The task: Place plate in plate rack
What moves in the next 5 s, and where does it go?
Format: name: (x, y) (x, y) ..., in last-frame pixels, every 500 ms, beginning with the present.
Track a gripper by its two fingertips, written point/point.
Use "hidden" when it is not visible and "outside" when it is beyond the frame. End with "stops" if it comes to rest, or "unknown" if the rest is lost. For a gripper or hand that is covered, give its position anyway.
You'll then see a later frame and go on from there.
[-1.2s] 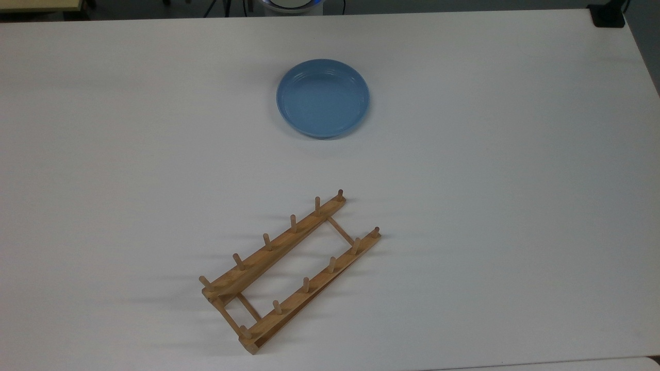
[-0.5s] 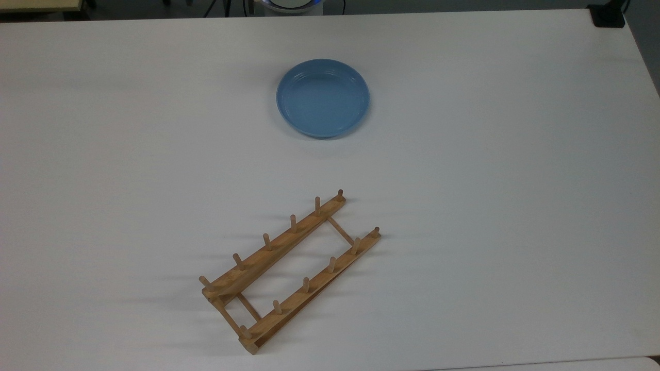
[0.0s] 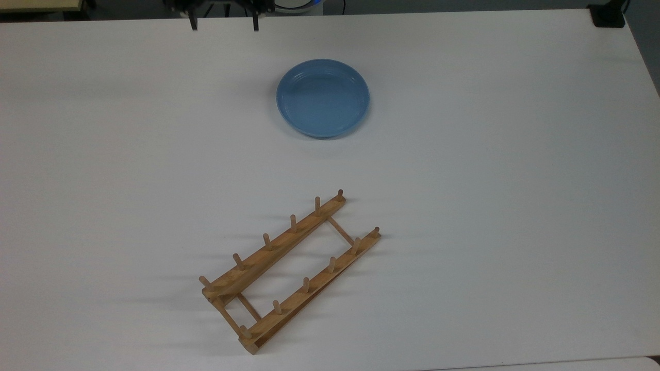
blue plate: (323, 99) (323, 99) (322, 99) (320, 99) (320, 108) (310, 143) (297, 189) (289, 231) (292, 246) (299, 251) (291, 248)
gripper: (202, 16)/(259, 17) (248, 86)/(290, 71) (281, 101)/(298, 92) (287, 100)/(292, 97) (278, 100)/(281, 99) (261, 107)/(264, 107) (234, 147)/(238, 148) (228, 196)/(231, 196) (234, 208)/(238, 209) (251, 207)/(264, 211) (231, 190)/(286, 210)

